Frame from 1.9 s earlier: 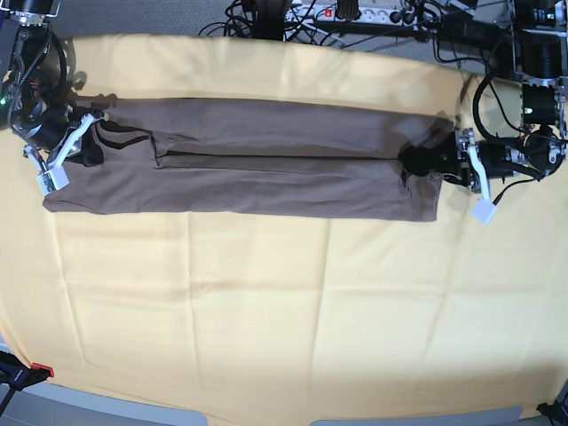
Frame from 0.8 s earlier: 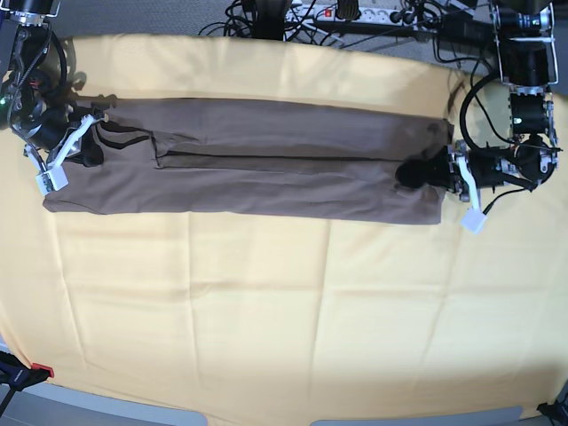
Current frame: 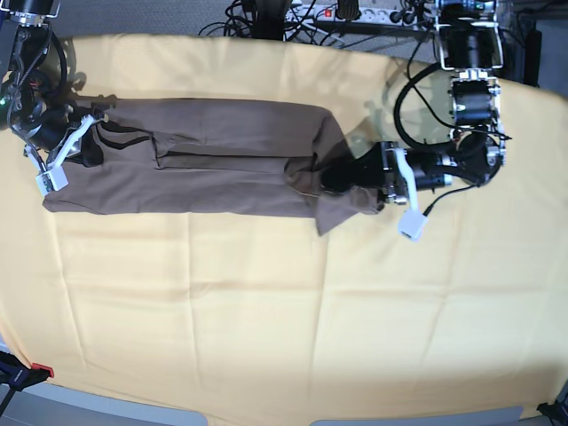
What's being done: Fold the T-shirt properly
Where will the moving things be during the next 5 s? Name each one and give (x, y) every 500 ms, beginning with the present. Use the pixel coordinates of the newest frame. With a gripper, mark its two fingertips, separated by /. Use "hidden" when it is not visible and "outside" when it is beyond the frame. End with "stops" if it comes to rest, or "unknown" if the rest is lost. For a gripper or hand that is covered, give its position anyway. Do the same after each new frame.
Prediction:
brown T-shirt: (209, 160) (182, 159) (172, 157) (171, 157) (171, 157) (171, 157) (171, 157) (171, 157) (171, 156) stops
robot's left gripper: (325, 188)/(324, 187) (242, 180)/(241, 177) (218, 174)/(206, 155) (222, 178)/(208, 159) (217, 189)/(203, 171) (233, 186)/(213, 170) (211, 173)/(199, 154) (271, 223)/(271, 223) (218, 167)/(217, 167) (186, 134)/(186, 134) (230, 181)/(230, 181)
robot's right gripper: (105, 155)/(104, 155) (105, 155)/(104, 155) (108, 154)/(103, 156) (110, 154)/(103, 157) (110, 153)/(104, 156) (111, 153)/(104, 155) (111, 153)/(105, 156) (112, 152)/(105, 155) (112, 152)/(105, 155) (115, 154)/(108, 157) (46, 199)/(21, 200)

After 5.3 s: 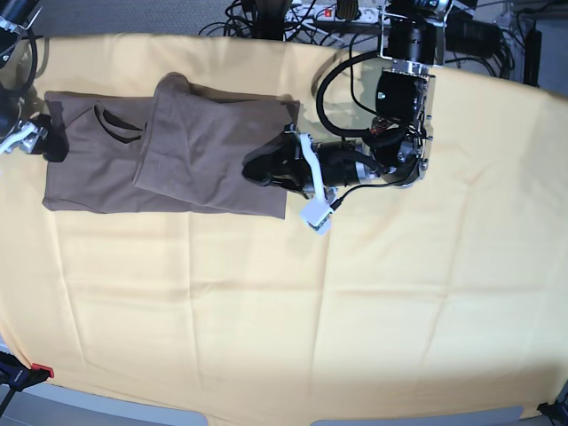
brown T-shirt: (172, 152) (171, 151) (146, 149) (118, 150) (159, 154) (193, 155) (200, 154) (199, 154) (200, 155) (204, 153) (210, 150)
robot's left gripper: (250, 181)/(249, 181) (262, 179)/(262, 179) (265, 178)/(264, 178) (274, 177)/(274, 177) (282, 175)/(281, 175) (286, 171)/(286, 171) (286, 171)/(286, 170) (285, 171)/(285, 171) (285, 171)/(285, 171) (285, 171)/(284, 171) (285, 178)/(285, 178)
robot's right gripper: (60, 160)/(42, 154) (97, 151)/(81, 150) (62, 150)/(61, 150) (35, 183)/(33, 183) (168, 177)/(166, 180) (269, 141)/(244, 173) (215, 148)/(182, 189) (217, 156)/(184, 186) (237, 158)/(235, 161) (302, 132)/(299, 135) (337, 96)/(317, 140)

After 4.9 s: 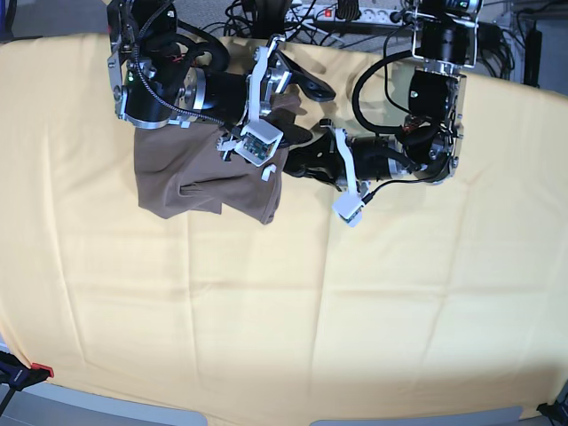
brown T-shirt: (210, 150) (210, 150) (210, 150) (210, 150) (210, 150) (210, 150) (210, 150) (210, 150) (210, 149) (210, 151) (218, 165)
robot's left gripper: (285, 172)/(285, 172) (299, 204)/(298, 204) (302, 233)/(282, 203) (302, 251)/(287, 216) (295, 248)/(278, 217) (266, 226)/(264, 220) (260, 238)/(260, 238) (259, 229)/(259, 229) (255, 225)/(244, 201) (256, 186)/(252, 176) (250, 214)/(249, 212)
robot's right gripper: (335, 94)/(315, 134) (245, 166)/(210, 201) (179, 175)/(141, 203) (176, 163)/(139, 190) (176, 159)/(140, 187) (176, 159)/(140, 187) (176, 158)/(140, 186) (177, 159)/(140, 187) (177, 159)/(140, 187) (177, 160)/(140, 187) (171, 164)/(146, 183)

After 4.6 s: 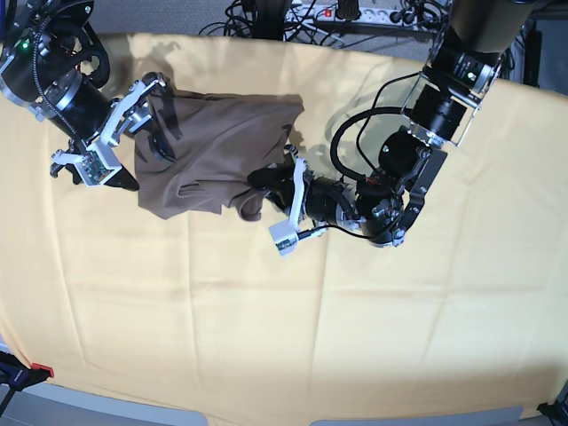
brown T-shirt: (210, 152) (221, 170) (221, 173) (218, 170) (216, 167) (215, 165) (215, 164) (215, 166) (215, 175) (212, 175) (206, 170)
robot's left gripper: (252, 193)/(251, 190) (260, 227)/(259, 225) (236, 213)/(228, 192) (212, 192)/(211, 192) (164, 97)/(164, 97) (196, 102)/(196, 102) (209, 92)/(209, 92) (216, 109)/(215, 108) (232, 144)/(232, 143) (280, 192)/(280, 191) (306, 215)/(306, 214)
robot's right gripper: (174, 162)/(143, 185) (171, 164)/(146, 183) (184, 171)/(160, 192) (144, 242)/(143, 243) (159, 233)/(158, 233) (153, 232)/(152, 233) (155, 216)/(154, 217) (157, 214)/(156, 214) (154, 184)/(153, 185) (180, 125)/(179, 126) (123, 150)/(122, 151)

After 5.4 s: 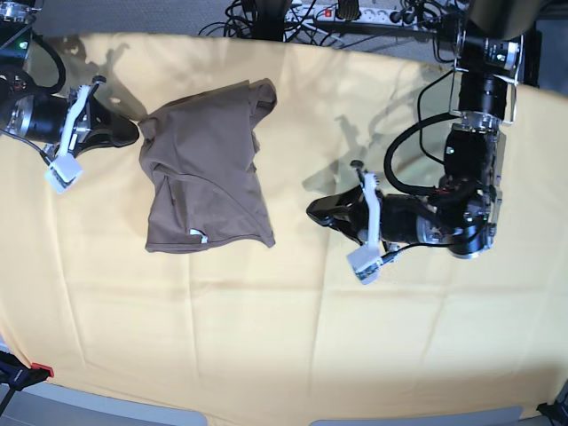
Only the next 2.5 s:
robot's left gripper: (312, 216)/(312, 216) (353, 158)/(353, 158) (404, 59)/(403, 59) outside outside outside
robot's right gripper: (135, 138)/(134, 139) (108, 112)/(106, 113) (126, 9)/(124, 10) outside outside outside

